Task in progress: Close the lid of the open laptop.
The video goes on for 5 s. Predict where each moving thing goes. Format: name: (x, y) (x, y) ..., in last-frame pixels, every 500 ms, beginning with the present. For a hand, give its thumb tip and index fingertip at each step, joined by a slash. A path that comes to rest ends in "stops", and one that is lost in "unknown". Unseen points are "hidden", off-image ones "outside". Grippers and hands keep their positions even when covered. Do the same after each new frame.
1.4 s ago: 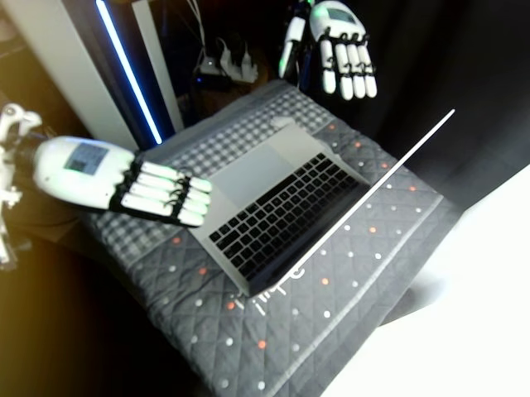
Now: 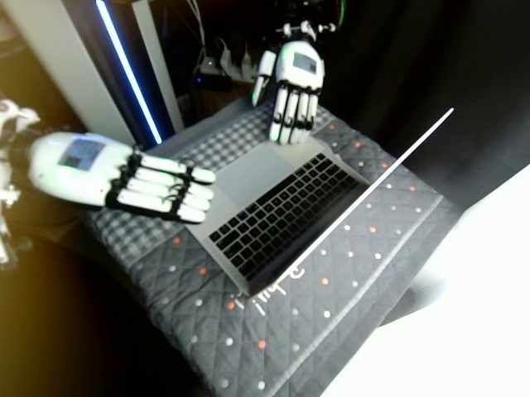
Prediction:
silver laptop: (291, 205) (291, 205) (291, 205) (287, 200) (281, 193) (276, 186) (273, 192) (270, 198) (267, 204) stops
left robot hand: (190, 168)/(214, 177) (247, 192)/(279, 134) (316, 171)/(379, 116) (309, 160)/(369, 125) (284, 154)/(331, 138) (258, 149)/(293, 151) (243, 156)/(273, 158) (229, 164)/(252, 165) (214, 171)/(232, 173) (211, 170)/(229, 170) (225, 149)/(253, 135)
right robot hand: (255, 103)/(273, 139) (255, 103)/(274, 138) (255, 103)/(275, 138) (255, 103)/(275, 137) (255, 102)/(276, 136) (255, 102)/(277, 135) (276, 88)/(292, 111) (296, 74)/(308, 87) (317, 60)/(324, 64) (318, 60)/(324, 64) (326, 56)/(345, 60)

